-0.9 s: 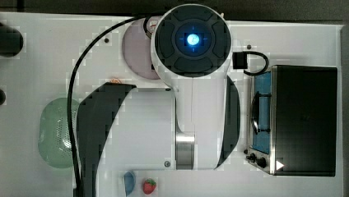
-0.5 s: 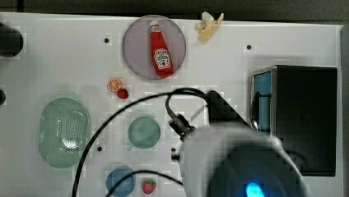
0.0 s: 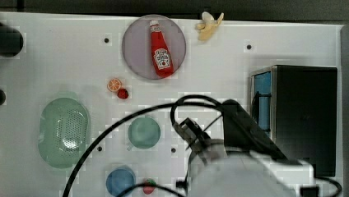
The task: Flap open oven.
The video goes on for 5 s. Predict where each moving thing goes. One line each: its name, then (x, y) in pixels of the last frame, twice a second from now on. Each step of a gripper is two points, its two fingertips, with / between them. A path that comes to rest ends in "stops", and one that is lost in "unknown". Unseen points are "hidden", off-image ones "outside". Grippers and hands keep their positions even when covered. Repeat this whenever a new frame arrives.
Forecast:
blue oven door with black handle: (261, 112) (261, 112) (261, 112) (261, 112) (261, 112) (261, 112) (261, 112) (261, 112) (261, 112) (247, 111) (236, 111)
robot gripper: (221, 159)/(240, 166) (235, 148)/(249, 158) (250, 137)/(258, 151) (264, 127)/(267, 143) (269, 120)/(271, 135) (267, 113)/(269, 127) (260, 110)/(266, 118) (256, 109)/(262, 113) (251, 108)/(257, 109) (232, 106)/(238, 107) (218, 106)/(222, 108)

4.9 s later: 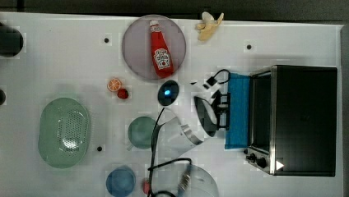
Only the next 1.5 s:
robot gripper: (219, 107)/(224, 108) (215, 106)/(219, 107) (212, 104)/(214, 107) (208, 103)/(210, 107)

